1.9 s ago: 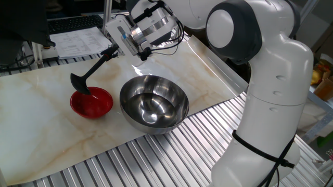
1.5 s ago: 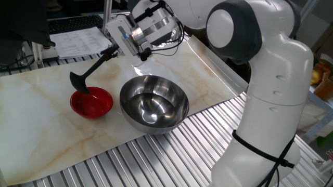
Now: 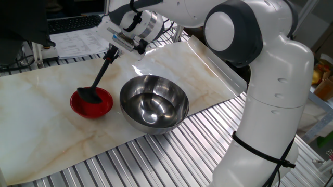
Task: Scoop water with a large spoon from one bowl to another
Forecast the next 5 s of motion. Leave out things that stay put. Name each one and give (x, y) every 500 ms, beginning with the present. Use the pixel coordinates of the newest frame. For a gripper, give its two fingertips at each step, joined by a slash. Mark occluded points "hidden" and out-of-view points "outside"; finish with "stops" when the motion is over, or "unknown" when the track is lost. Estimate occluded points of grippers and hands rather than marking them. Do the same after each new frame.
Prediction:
black ladle: (97, 78) (100, 79) (103, 78) (105, 76) (109, 74) (120, 73) (134, 74) (144, 79) (150, 86) (150, 90) (150, 95)
gripper: (109, 63)/(105, 60) (112, 61)/(107, 59) (114, 59)/(109, 57) (114, 58)/(110, 56) (116, 55)/(111, 54) (128, 53)/(123, 52) (137, 54)/(132, 53) (145, 60)/(141, 60) (148, 65)/(144, 64) (149, 69)/(145, 69) (148, 72)/(144, 72)

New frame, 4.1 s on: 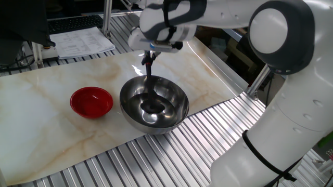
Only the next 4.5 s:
black ladle: (150, 86) (150, 91) (150, 95) (150, 95) (151, 96) stops
gripper: (148, 65)/(144, 64) (149, 69)/(145, 69) (148, 72)/(144, 72) (148, 72)/(144, 72) (148, 72)/(144, 72) (148, 72)/(144, 72) (156, 72)/(137, 72) (157, 69)/(138, 68) (155, 67)/(136, 66) (154, 63)/(134, 64)

